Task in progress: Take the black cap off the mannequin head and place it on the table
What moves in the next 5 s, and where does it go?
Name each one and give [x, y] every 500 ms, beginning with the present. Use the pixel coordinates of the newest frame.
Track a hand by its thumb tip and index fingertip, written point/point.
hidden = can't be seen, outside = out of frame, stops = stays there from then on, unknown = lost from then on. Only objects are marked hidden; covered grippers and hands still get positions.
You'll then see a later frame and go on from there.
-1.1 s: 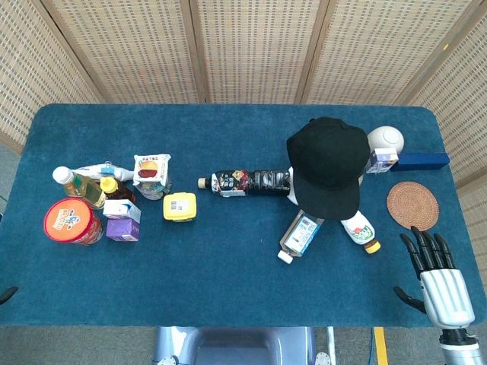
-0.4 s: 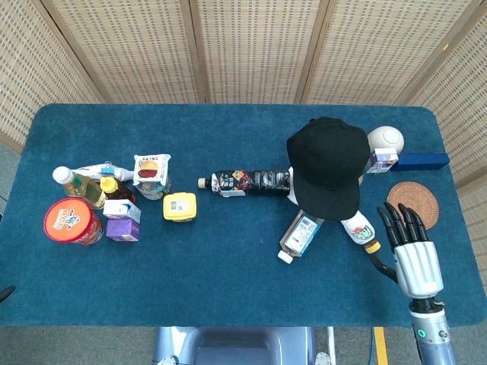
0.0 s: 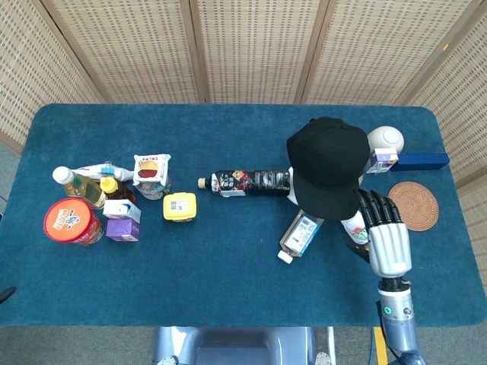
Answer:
black cap: [328, 166] [328, 166] [328, 166] [332, 161] [333, 154] [340, 125] [331, 105] [283, 112] [259, 153] [252, 188] [243, 222]
left robot hand: [15, 288]/[0, 217] [17, 288]/[0, 217] [21, 286]/[1, 216] [23, 289]/[1, 219] [25, 289]/[3, 227] [27, 290]/[6, 228] [28, 290]/[8, 228] stops
right robot hand: [345, 238]/[355, 192] [332, 226]/[349, 198] [329, 219]/[346, 192] [335, 213]/[345, 191] [335, 201]/[340, 183] [352, 162]/[361, 151] [345, 144]/[351, 132] [289, 153]/[285, 141] [255, 193]/[248, 184] [251, 221]/[243, 213] [264, 236]/[253, 222]

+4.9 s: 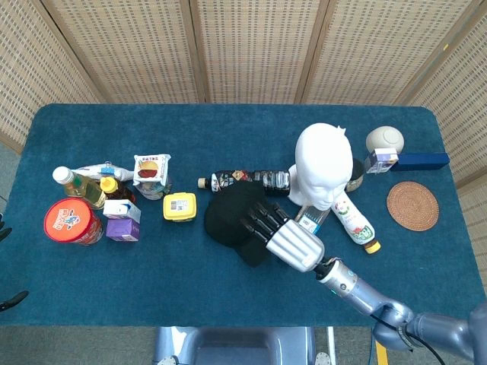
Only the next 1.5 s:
black cap: [240, 221] [259, 230] stops
right robot hand: [254, 236]/[243, 221] [303, 236]/[293, 223] [376, 248]/[369, 210] [406, 258]/[411, 207]

